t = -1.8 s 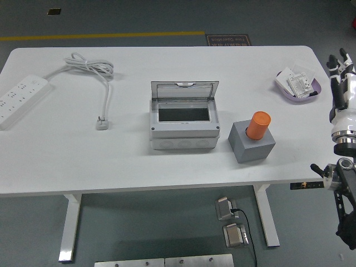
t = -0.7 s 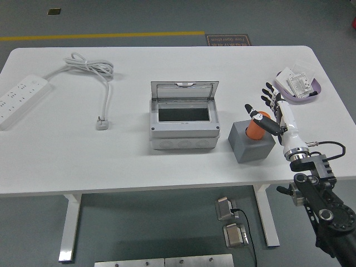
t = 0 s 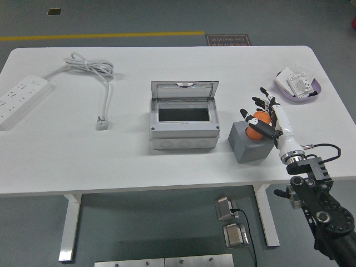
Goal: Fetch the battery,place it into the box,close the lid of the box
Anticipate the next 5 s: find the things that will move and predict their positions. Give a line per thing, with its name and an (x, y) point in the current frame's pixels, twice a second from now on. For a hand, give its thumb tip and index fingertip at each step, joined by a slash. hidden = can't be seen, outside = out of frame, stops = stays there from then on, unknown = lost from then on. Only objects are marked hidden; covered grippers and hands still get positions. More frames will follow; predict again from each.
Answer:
five-fingered robot hand: (242, 111)/(261, 88) (243, 111)/(262, 90) (245, 106)/(266, 84) (244, 104)/(267, 81) (241, 105)/(262, 85) (239, 111)/(259, 91) (239, 115)/(257, 95) (243, 116)/(254, 100) (248, 117)/(250, 105) (249, 116)/(250, 105) (250, 113)/(250, 103)
human hand on the left: outside outside outside outside outside outside outside outside (161, 1)/(157, 15) (163, 37)/(161, 55) (164, 72)/(165, 95)
human hand on the right: outside outside outside outside outside outside (169, 18)/(176, 24) (181, 49)/(188, 58) (188, 67)/(195, 76) (190, 69)/(195, 84) (192, 72)/(196, 94)

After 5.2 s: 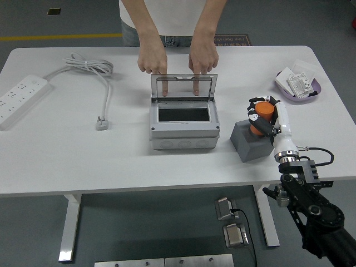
orange cylindrical battery: (263, 118) (253, 100) (220, 96) (200, 96) (200, 93) (197, 96) (194, 100) (188, 100) (187, 105) (185, 110) (184, 113)
five-fingered robot hand: (250, 110)/(250, 100) (238, 99)/(236, 87) (209, 100)/(205, 85) (192, 104)/(189, 83) (191, 100)/(187, 80) (189, 104)/(186, 85) (185, 106)/(182, 89) (177, 108)/(173, 91) (176, 113)/(172, 97) (174, 119)/(169, 103) (165, 117)/(166, 97)

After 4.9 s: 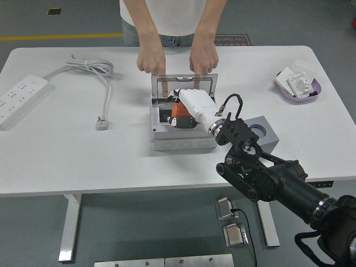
orange cylindrical battery: (184, 111) (184, 116) (187, 117) (195, 117) stops
transparent hinged box lid: (184, 87) (184, 87) (184, 87) (184, 88) (184, 88) (184, 96) (184, 105) (184, 105) (185, 112) stops
five-fingered robot hand: (169, 119)/(167, 99) (154, 111)/(161, 91) (162, 83)/(173, 62) (175, 80)/(186, 61) (174, 92)/(185, 75) (167, 106)/(176, 87) (163, 118)/(171, 98) (168, 113)/(177, 93) (172, 119)/(182, 101) (192, 97)/(204, 76) (234, 64)/(252, 39)
human hand on the left: (163, 72)/(165, 96) (163, 73)/(165, 96) (163, 73)/(165, 97) (163, 73)/(165, 97) (163, 73)/(165, 97) (164, 73)/(165, 96) (165, 72)/(165, 97) (122, 36)/(116, 42) (26, 1)/(23, 7) outside outside
human hand on the right: (192, 71)/(197, 94) (192, 71)/(197, 95) (192, 71)/(197, 95) (192, 71)/(197, 95) (192, 71)/(197, 95) (192, 71)/(197, 95) (194, 71)/(197, 93) (186, 71)/(195, 93) (174, 73)/(194, 93) outside outside

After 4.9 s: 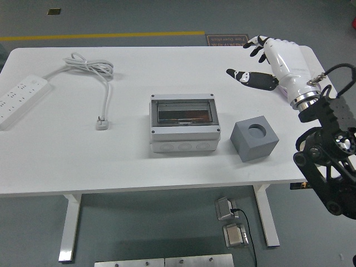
five-fingered robot hand: (228, 71)/(244, 47) (260, 34)/(283, 9) (276, 49)/(295, 32) (281, 80)/(297, 68) (265, 118)/(288, 100) (252, 128)/(280, 98) (244, 133)/(264, 101) (232, 140)/(250, 108) (231, 139)/(250, 107) (231, 137)/(249, 106) (236, 120)/(258, 88)

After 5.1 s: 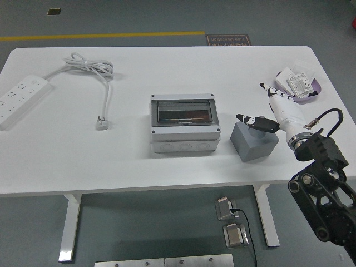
five-fingered robot hand: (237, 116)/(260, 84) (231, 93)/(255, 62) (299, 50)/(304, 37) (305, 51)/(306, 46) (301, 55)/(291, 53) (305, 76)/(310, 79) (317, 57)/(331, 51) (305, 50)/(299, 43) (339, 37)/(325, 29) (335, 39)/(320, 34) (332, 43)/(314, 38)

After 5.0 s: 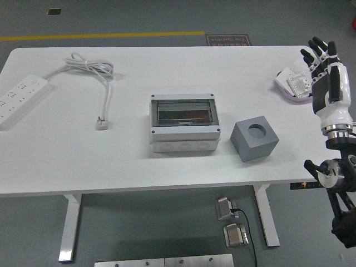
five-fingered robot hand: (332, 43)/(314, 38) (325, 39)/(306, 35) (275, 36)/(258, 33) (268, 37)/(251, 35) (269, 37)/(252, 36) (296, 41)/(280, 38) (321, 50)/(312, 41) (339, 53)/(332, 44) outside (355, 62)/(346, 48) (343, 31)/(320, 35)

